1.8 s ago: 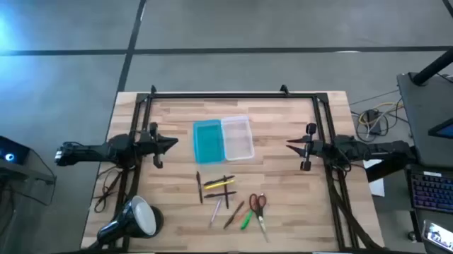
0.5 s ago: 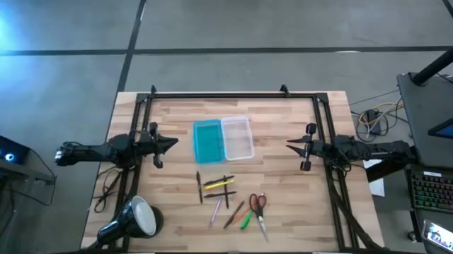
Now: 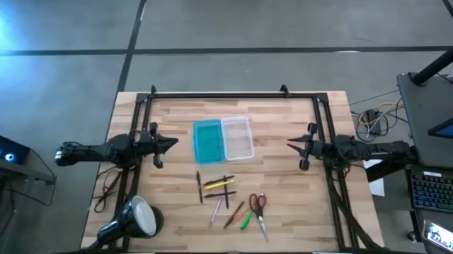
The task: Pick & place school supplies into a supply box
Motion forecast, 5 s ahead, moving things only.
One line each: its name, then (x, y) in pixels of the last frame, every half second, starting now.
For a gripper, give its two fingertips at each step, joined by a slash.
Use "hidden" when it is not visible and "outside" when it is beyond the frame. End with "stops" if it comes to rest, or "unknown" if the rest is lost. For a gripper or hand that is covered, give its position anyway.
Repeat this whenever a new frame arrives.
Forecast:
robot's right gripper: (286, 142)/(287, 140) (287, 153)/(287, 150) (286, 141)/(285, 140) (267, 169)/(268, 168) (258, 191)/(260, 190) (257, 195)/(259, 194) (254, 202)/(261, 200) (248, 203)/(256, 201) (253, 200)/(262, 201) (256, 198)/(264, 199) (257, 200)/(264, 200)

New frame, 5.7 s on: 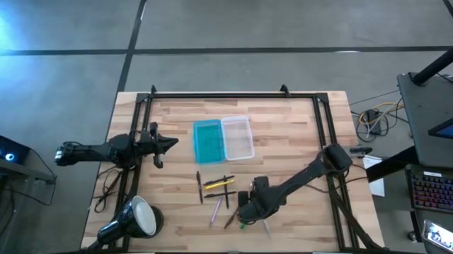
red-handled scissors: (260, 210) (249, 164) (239, 130) (238, 132) (235, 132) (233, 131) (231, 133) (233, 135) stops
robot's right gripper: (257, 194)/(260, 194) (246, 148)/(249, 147) (232, 115)/(235, 114) (228, 126)/(230, 125) (226, 129)/(228, 128) (225, 124)/(228, 124) (225, 122)/(228, 122) (225, 127)/(230, 126) (236, 145)/(240, 138) (266, 186)/(263, 178) (266, 191)/(265, 183)

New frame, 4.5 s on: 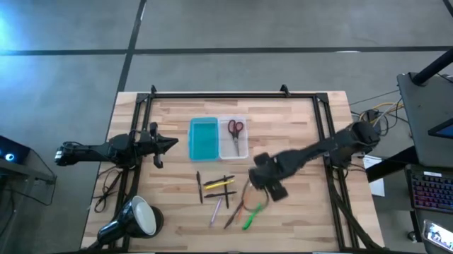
black pen: (200, 187) (200, 187) (200, 187) (200, 187) (200, 187) (200, 187) (200, 187) (200, 187) (200, 187) (202, 184) (225, 155)
robot's left gripper: (178, 141)/(178, 141) (177, 139)/(177, 139) (176, 135)/(176, 135) (180, 154)/(180, 154) (203, 154)/(203, 154) (202, 174)/(202, 174) (208, 175)/(204, 179) (205, 182)/(200, 186) (206, 181)/(201, 184) (204, 179)/(203, 179) (223, 149)/(222, 149)
robot's right gripper: (266, 186)/(263, 178) (266, 191)/(265, 183) (263, 184)/(264, 176) (262, 181)/(263, 173) (267, 177)/(268, 169) (272, 174)/(274, 166) (274, 174)/(275, 166) (275, 174)/(276, 166) (276, 174)/(277, 166) (275, 172)/(276, 165) (275, 159)/(277, 152)

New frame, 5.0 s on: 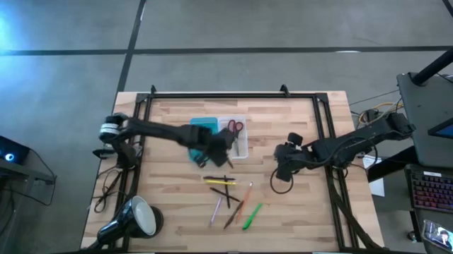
black pen: (225, 155) (234, 134) (239, 135) (243, 135) stops
black pen: (225, 195) (225, 195) (225, 195) (225, 195) (225, 195) (225, 195) (225, 195) (222, 193) (220, 192) (220, 192) (215, 186)
lavender pen: (216, 211) (216, 211) (216, 211) (216, 211) (216, 211) (216, 211) (216, 211) (215, 211) (215, 211) (215, 211) (204, 205)
dark gray pen: (234, 214) (234, 214) (234, 214) (234, 214) (234, 214) (234, 214) (233, 214) (227, 209) (224, 207) (224, 206) (216, 198)
orange pencil: (244, 202) (244, 202) (244, 202) (244, 202) (244, 202) (244, 202) hidden (236, 184) stops
robot's left gripper: (223, 149)/(222, 149) (231, 130)/(231, 130) (236, 128)/(233, 132) (221, 142)/(220, 148) (207, 167)/(208, 173) (196, 180)/(197, 187) (188, 186)/(189, 193) (186, 185)/(188, 191) (195, 184)/(197, 190) stops
robot's right gripper: (275, 159)/(277, 152) (276, 159)/(278, 153) (277, 159)/(279, 153) (271, 178)/(270, 172) (256, 193)/(253, 187) (251, 215)/(248, 210) (241, 219)/(240, 216) (233, 199)/(232, 196) (236, 197)/(235, 194) (230, 217)/(229, 214) (216, 199)/(215, 195)

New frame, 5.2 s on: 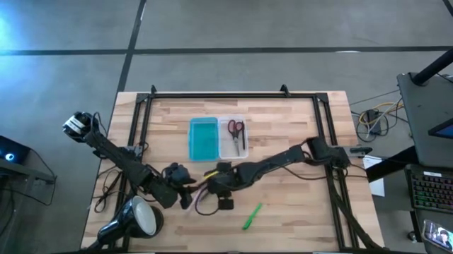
orange pencil: (236, 183) (236, 183) (236, 183) (236, 183) (236, 183) (236, 183) (238, 183) (240, 183) (242, 183) (246, 197) (246, 204)
robot's left gripper: (197, 182)/(200, 188) (218, 192)/(220, 197) (231, 198)/(231, 198) (229, 200)/(230, 200) (227, 204)/(227, 204) (224, 208)/(224, 208) (225, 206)/(225, 206) (225, 205)/(225, 205) (216, 196)/(216, 196) (225, 211)/(225, 211) (222, 211)/(223, 211)
robot's right gripper: (217, 190)/(217, 187) (246, 196)/(246, 193) (257, 190)/(257, 187) (254, 183)/(253, 179) (251, 178)/(249, 174) (242, 176)/(239, 172) (242, 175)/(238, 171) (246, 175)/(245, 173) (245, 183)/(245, 180) (254, 192)/(253, 185) (254, 195)/(254, 188)

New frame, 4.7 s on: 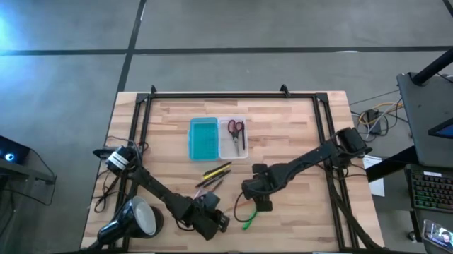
robot's right gripper: (256, 193)/(255, 186) (252, 192)/(252, 185) (262, 200)/(263, 193) (270, 197)/(270, 192) (267, 195)/(268, 189) stops

